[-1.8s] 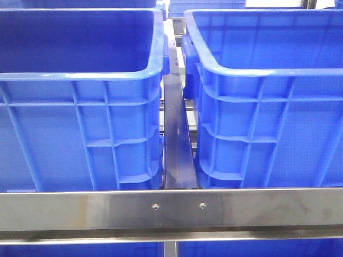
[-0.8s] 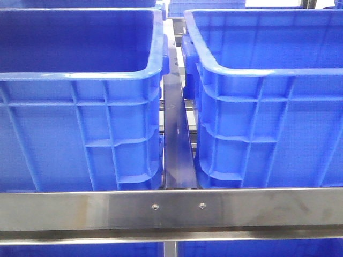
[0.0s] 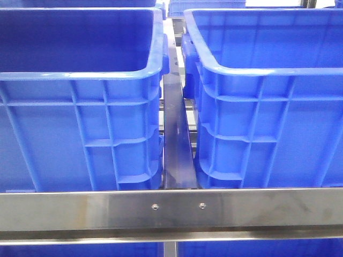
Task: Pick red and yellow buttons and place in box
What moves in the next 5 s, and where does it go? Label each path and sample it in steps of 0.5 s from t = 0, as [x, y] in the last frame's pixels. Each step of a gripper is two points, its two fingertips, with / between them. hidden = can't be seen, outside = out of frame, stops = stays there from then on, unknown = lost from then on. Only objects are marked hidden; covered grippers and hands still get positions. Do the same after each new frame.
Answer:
red push button: hidden hidden hidden [11, 17] [67, 13] [145, 16] [180, 27] stops
left gripper: outside outside outside [15, 21]/[1, 26] [74, 17]/[54, 20] [151, 23]/[128, 29] [181, 38]/[160, 49] stops

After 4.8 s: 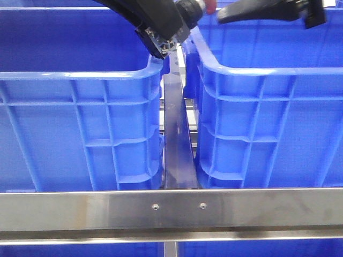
red push button: [180, 27] [180, 25] [178, 25] [182, 23] [282, 2] [310, 8] [282, 50] [277, 76] stops
left gripper: [181, 37]/[160, 49] [181, 36]/[160, 48] [180, 36]/[159, 48] [183, 34]/[135, 32] [161, 8]/[125, 9] [161, 8]/[125, 9] [160, 8]/[124, 9] [160, 8]/[124, 9] [160, 8]/[124, 9] [158, 8]/[125, 10] [145, 11]/[130, 13]
right gripper: [219, 21]/[221, 11] [204, 21]/[207, 10] [199, 21]/[203, 10] [206, 19]/[209, 9] outside outside [278, 35]/[295, 39] [266, 64]/[287, 66] [264, 64]/[290, 67] [262, 51]/[295, 52] [275, 13]/[303, 8]

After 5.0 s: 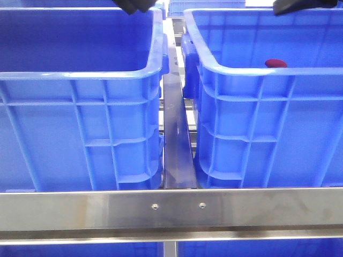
yellow push button: hidden hidden hidden hidden hidden hidden hidden hidden hidden [77, 69] [107, 14]
left gripper: [145, 11]/[130, 13] outside outside outside [64, 60]/[20, 67] [98, 75]/[51, 84] [107, 90]/[56, 97] [90, 92]/[74, 95] [89, 92]/[73, 95] [90, 66]/[73, 67] [115, 8]/[101, 9]

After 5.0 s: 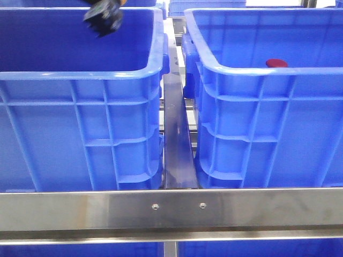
yellow push button: [107, 14] [139, 0] [143, 0] [146, 0] [146, 0] hidden hidden [308, 73] [299, 76] hidden hidden
right gripper: outside outside outside [144, 6]/[150, 0] [146, 9]/[151, 0] outside outside [307, 75]/[323, 79] [298, 78]/[314, 82] [296, 76]/[324, 82] outside

